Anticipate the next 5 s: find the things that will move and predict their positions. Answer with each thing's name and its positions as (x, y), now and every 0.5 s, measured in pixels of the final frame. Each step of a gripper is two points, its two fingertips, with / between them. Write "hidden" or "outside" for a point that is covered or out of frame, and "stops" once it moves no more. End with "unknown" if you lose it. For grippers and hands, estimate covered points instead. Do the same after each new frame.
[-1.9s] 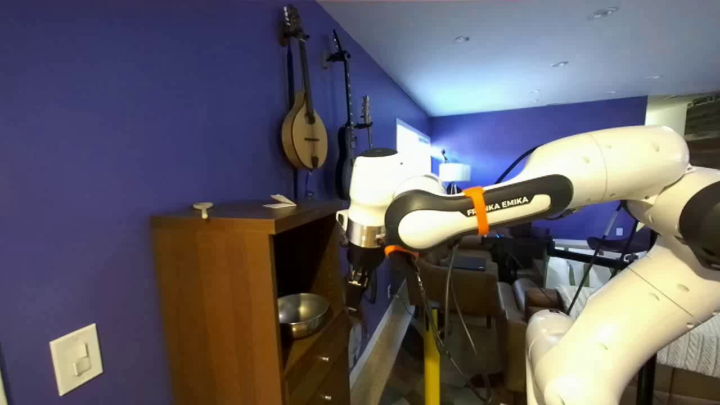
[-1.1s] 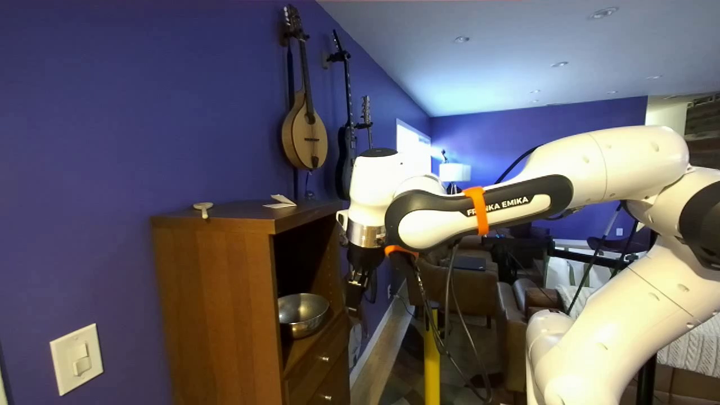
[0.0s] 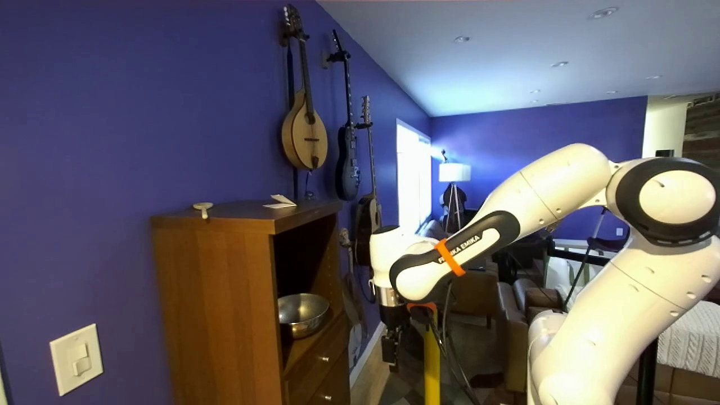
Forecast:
gripper: (404, 345)/(394, 367) (407, 366)/(395, 386) (414, 390)/outside (414, 390)/outside outside outside outside outside outside outside outside

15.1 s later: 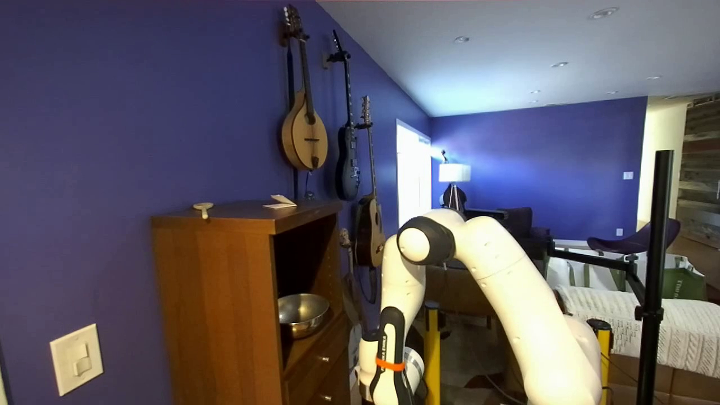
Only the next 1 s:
gripper: outside (383, 401)/outside (365, 368)/(357, 390)

